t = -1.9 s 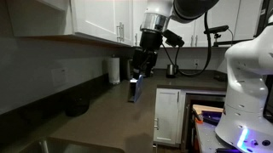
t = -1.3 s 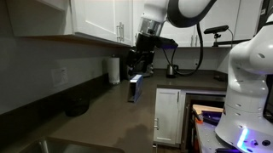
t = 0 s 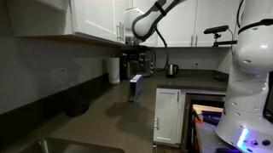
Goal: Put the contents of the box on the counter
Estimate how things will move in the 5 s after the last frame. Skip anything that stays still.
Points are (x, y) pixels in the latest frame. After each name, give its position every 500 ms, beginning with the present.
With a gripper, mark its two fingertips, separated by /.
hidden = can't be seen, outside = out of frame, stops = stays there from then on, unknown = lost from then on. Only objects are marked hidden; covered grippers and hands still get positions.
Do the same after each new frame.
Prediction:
gripper: (140, 69)/(128, 69) (144, 70)/(133, 69) (144, 70)/(133, 69) (144, 71)/(133, 71) (141, 74)/(131, 72) (140, 75)/(130, 73) (141, 76)/(132, 74) (142, 78)/(133, 76) (142, 81)/(133, 80) stops

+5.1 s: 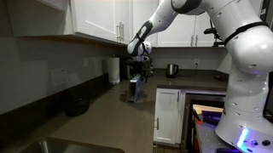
blue snack box: (136, 88) (134, 88) (133, 88) (132, 88) (133, 88) (133, 88) (134, 88) (134, 86) (134, 83) (136, 80) (138, 76)
gripper: (142, 81)/(134, 79) (141, 81)/(135, 80) (141, 81)/(134, 80) (140, 79)/(134, 78) (143, 80)/(134, 79) (142, 82)/(136, 81) (142, 82)/(137, 81) (141, 80)/(136, 79) (141, 77)/(136, 76) (142, 73)/(137, 73) (144, 70)/(139, 69)

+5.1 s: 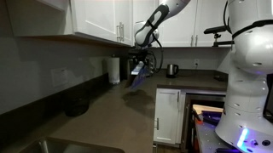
blue snack box: (138, 76) (138, 74) (137, 72) (137, 70) (138, 69) (138, 67) (139, 66) (139, 65) stops
small blue snack packet: hidden hidden hidden hidden hidden hidden hidden hidden (131, 93) (132, 96) (134, 98)
gripper: (144, 69)/(139, 69) (145, 66)/(139, 66) (143, 64)/(138, 64) (143, 62)/(138, 62) (144, 60)/(139, 60) (144, 58)/(139, 57) (146, 56)/(140, 56) (145, 55)/(140, 55) (145, 54)/(140, 53) stops

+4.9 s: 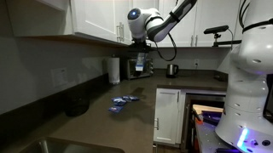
blue snack box: (140, 64) (141, 65) (142, 68) (143, 73) (141, 77) (138, 79) (137, 80) (137, 81) (140, 84) stops
gripper: (146, 52)/(140, 52) (147, 53)/(140, 52) (149, 56)/(142, 55) (150, 64)/(144, 63) (149, 69)/(143, 68) (146, 72)/(142, 70) (145, 74)/(142, 73) (146, 76)/(143, 74) (146, 76)/(142, 74) (145, 74)/(140, 71) (144, 69)/(139, 66)

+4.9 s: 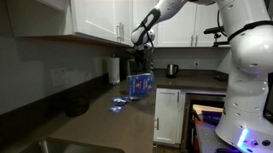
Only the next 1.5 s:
gripper: (144, 70)/(139, 67) (148, 66)/(141, 64) (150, 65)/(141, 63) unknown

